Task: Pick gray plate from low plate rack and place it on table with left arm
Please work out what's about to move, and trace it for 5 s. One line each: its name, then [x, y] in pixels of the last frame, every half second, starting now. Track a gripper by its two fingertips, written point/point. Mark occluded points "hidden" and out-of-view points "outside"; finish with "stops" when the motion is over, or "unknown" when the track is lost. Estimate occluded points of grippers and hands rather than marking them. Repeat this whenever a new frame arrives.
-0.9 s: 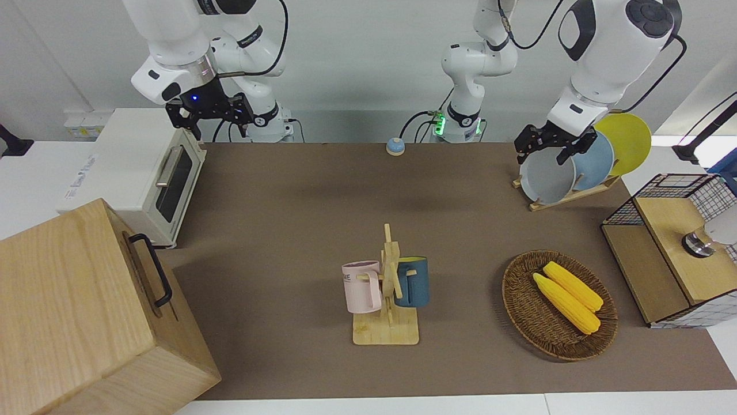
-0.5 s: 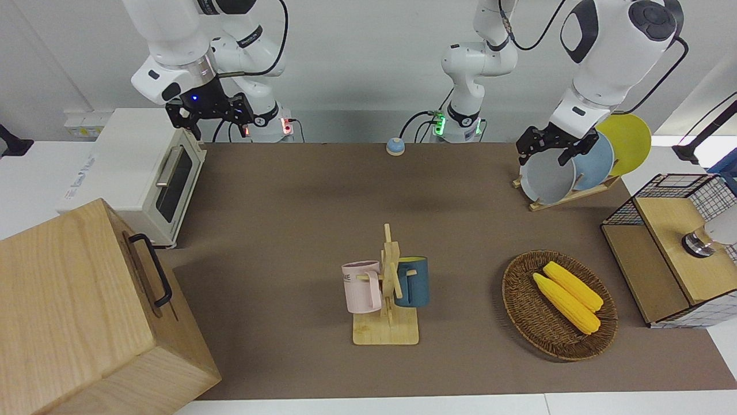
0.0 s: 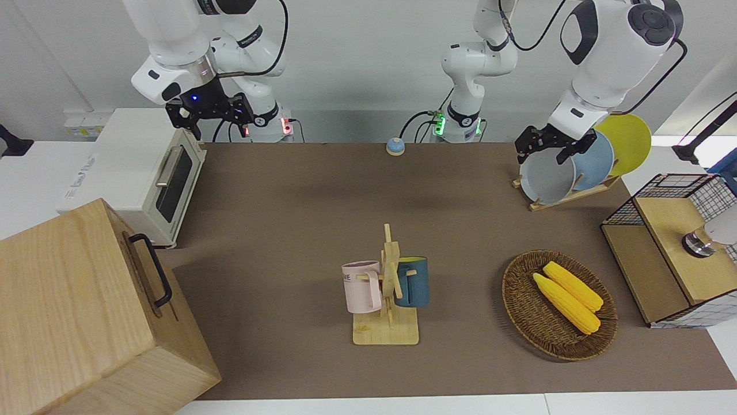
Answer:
gray plate: [547, 174] [547, 174] [547, 174] [547, 174] [547, 174] [547, 174] [547, 174] [547, 174] [551, 165] [557, 152] [533, 157]
right gripper: [519, 163]/[560, 164] [516, 158]/[555, 158] [529, 157]/[566, 154] [544, 156]/[577, 150] [551, 158]/[584, 151] [554, 163]/[584, 154] [556, 166]/[578, 158] [561, 165]/[569, 162] [567, 155]/[570, 153] [573, 142]/[577, 141] [549, 149]/[552, 149]

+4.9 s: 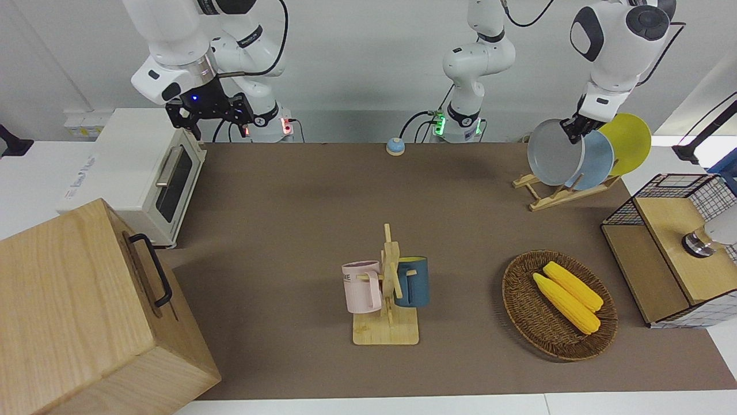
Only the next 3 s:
gray plate: [556, 152] [473, 171] [465, 181] [464, 191] [463, 197] stops
right gripper: [572, 143]/[576, 142] [489, 166]/[492, 167] [481, 176]/[485, 180] [476, 179]/[494, 186] [474, 181]/[500, 189] [493, 171]/[523, 175] [511, 161]/[546, 161]

